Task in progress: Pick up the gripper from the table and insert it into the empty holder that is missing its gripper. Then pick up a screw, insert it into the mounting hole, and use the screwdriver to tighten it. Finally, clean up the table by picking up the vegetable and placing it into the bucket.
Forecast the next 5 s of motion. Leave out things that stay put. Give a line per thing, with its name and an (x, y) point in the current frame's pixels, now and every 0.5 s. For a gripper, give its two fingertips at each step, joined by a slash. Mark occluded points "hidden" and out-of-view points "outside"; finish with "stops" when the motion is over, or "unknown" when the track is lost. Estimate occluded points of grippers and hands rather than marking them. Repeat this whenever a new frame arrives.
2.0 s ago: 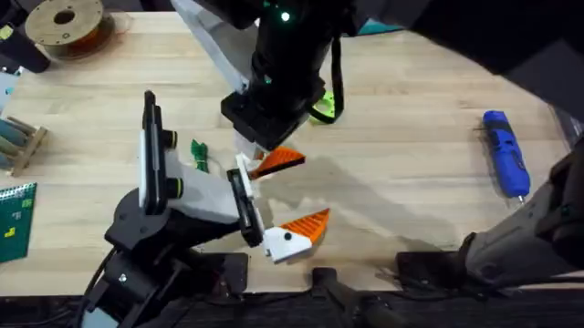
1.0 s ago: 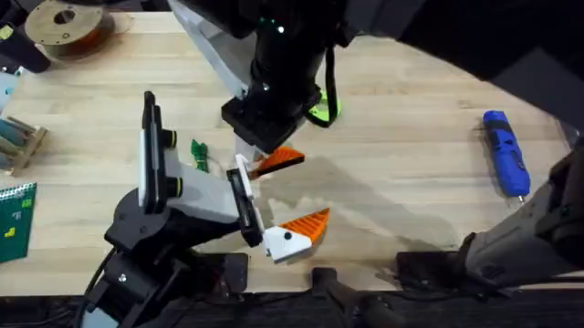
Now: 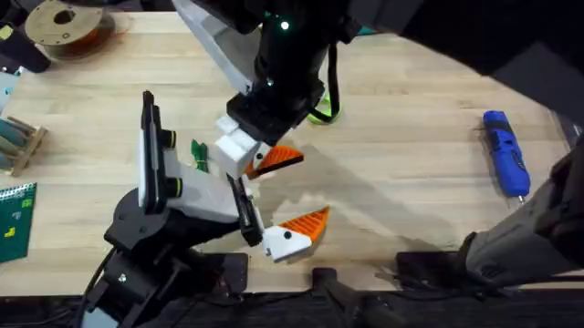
blue electric screwdriver: (506, 155) (506, 155) (506, 155) (506, 155) (506, 155) (506, 155) (506, 155) (506, 155) (506, 156) (512, 134) (533, 84)
small black screw: (260, 156) hidden (260, 157) (264, 168) (269, 181) (269, 181) (267, 179) stops
left gripper: (304, 158)/(329, 207) (305, 159)/(329, 208) (305, 159)/(329, 208) (310, 168)/(324, 196) (316, 179)/(317, 182) (315, 178)/(316, 181) (314, 175)/(315, 178) (311, 169)/(312, 171) stops
right gripper: (266, 143)/(248, 167) (294, 137)/(274, 162) (388, 175)/(356, 209) (419, 197)/(395, 239) (427, 165)/(399, 191) (465, 122)/(434, 130) (531, 111)/(498, 117) (520, 138)/(477, 140) (512, 138)/(475, 139) (519, 114)/(490, 115) (546, 56)/(516, 60)

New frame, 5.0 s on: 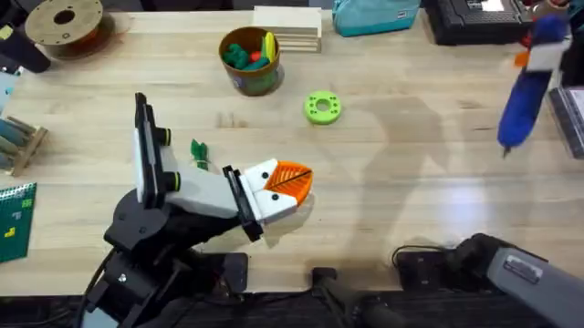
blue electric screwdriver: (533, 84) (439, 60) (337, 58) (293, 73) (281, 73) (278, 73) (275, 73) (274, 71) (280, 60) (286, 50) (308, 38)
right gripper: (546, 56)/(516, 60) (467, 15)/(444, 22) (360, 9)/(337, 20) (297, 39)/(273, 63) (281, 44)/(259, 69) (278, 44)/(256, 71) (275, 45)/(253, 72) (275, 43)/(253, 69) (283, 27)/(262, 47) (292, 12)/(271, 26) (317, 2)/(297, 12)

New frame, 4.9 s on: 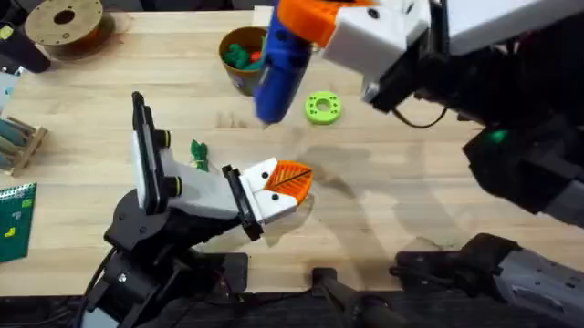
blue electric screwdriver: (290, 41) (380, 26) hidden hidden hidden (404, 97) stops
small black screw: (265, 175) (265, 175) (265, 175) (265, 175) (260, 165) (254, 151) hidden hidden hidden hidden hidden
left gripper: (311, 169)/(312, 171) (311, 169)/(312, 171) (311, 169)/(312, 171) (311, 169)/(312, 171) (306, 161)/(318, 181) (268, 141)/(308, 179) (195, 123)/(261, 138) (169, 126)/(240, 128) (174, 144)/(235, 139) (181, 159)/(229, 149) (196, 163)/(215, 159)
right gripper: (299, 0)/(278, 9) (385, 9)/(373, 25) (404, 49)/(399, 70) (390, 77)/(385, 110) (387, 76)/(374, 124) (382, 79)/(362, 128) (378, 74)/(356, 117) (376, 73)/(354, 113) stops

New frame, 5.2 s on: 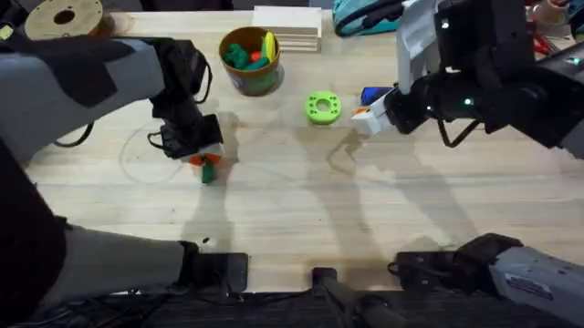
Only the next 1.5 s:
green toy vegetable bundle: (206, 162) (222, 122) (238, 82) (251, 50)
left gripper: (202, 164)/(210, 162) (218, 123)/(227, 120) (234, 81)/(244, 78) (246, 48)/(257, 45)

